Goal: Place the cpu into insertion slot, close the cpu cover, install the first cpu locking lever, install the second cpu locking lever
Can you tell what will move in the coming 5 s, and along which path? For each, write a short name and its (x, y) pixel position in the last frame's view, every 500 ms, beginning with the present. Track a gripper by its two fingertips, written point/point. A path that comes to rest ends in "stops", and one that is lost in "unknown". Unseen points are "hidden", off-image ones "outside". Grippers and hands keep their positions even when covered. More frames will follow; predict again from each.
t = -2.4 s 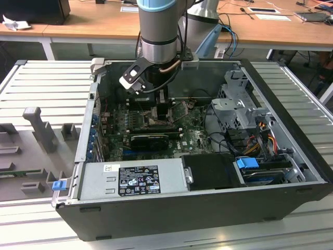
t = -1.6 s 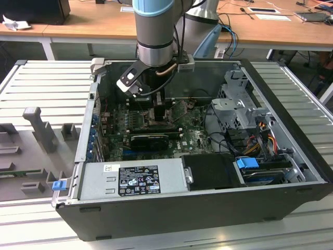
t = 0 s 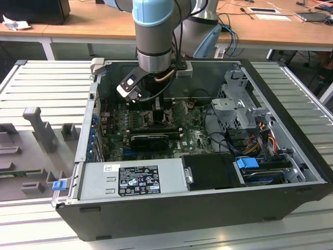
metal CPU socket cover: (178, 111) (178, 111) (178, 111) (178, 111) (176, 111) (174, 111) (173, 111) stops

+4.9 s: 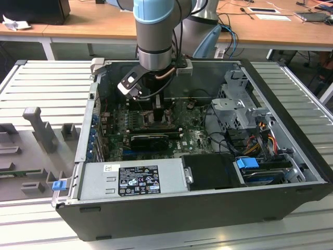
gripper: (159, 129)/(157, 118) (158, 125)/(158, 122) (158, 123)/(158, 123) (158, 122)/(158, 122) (159, 122)/(159, 122) (159, 122)/(159, 122) (160, 121)/(159, 121) (161, 120)/(161, 120) (161, 119)/(161, 119) (161, 117)/(161, 117) (161, 116)/(161, 116)

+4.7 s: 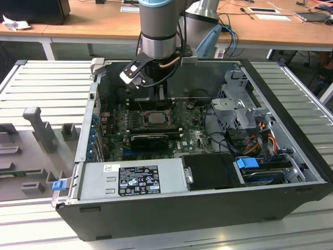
gripper: (161, 116)/(161, 116) (161, 115)/(161, 115) (161, 112)/(161, 112) (161, 108)/(161, 108) (163, 107)/(163, 107) (165, 107)/(165, 107) (168, 107)/(168, 107) (170, 107)/(170, 107) (175, 107)/(175, 107) (179, 107)/(178, 106) (183, 106)/(183, 106)

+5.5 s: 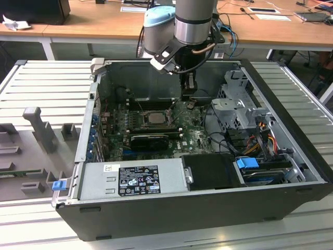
metal CPU socket cover: (171, 111) (171, 111) (171, 111) (171, 111) (170, 111) (170, 111) (170, 111) (169, 111) (165, 113) (160, 116) (157, 118)
gripper: (187, 106)/(187, 106) (188, 107)/(188, 107) (190, 109)/(190, 109) (188, 111)/(188, 110) (186, 111)/(186, 111) (184, 111)/(184, 111) (182, 112)/(182, 111) (180, 112)/(180, 112) (176, 112)/(176, 112) (171, 112)/(171, 112) (170, 114)/(170, 114)

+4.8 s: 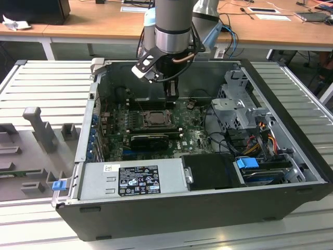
gripper: (170, 113)/(170, 113) (168, 117)/(168, 116) (164, 119)/(164, 118) (159, 119)/(159, 119) (158, 119)/(158, 119) (157, 118)/(157, 118) (157, 116)/(157, 116) (158, 113)/(157, 112) (158, 110)/(158, 110) stops

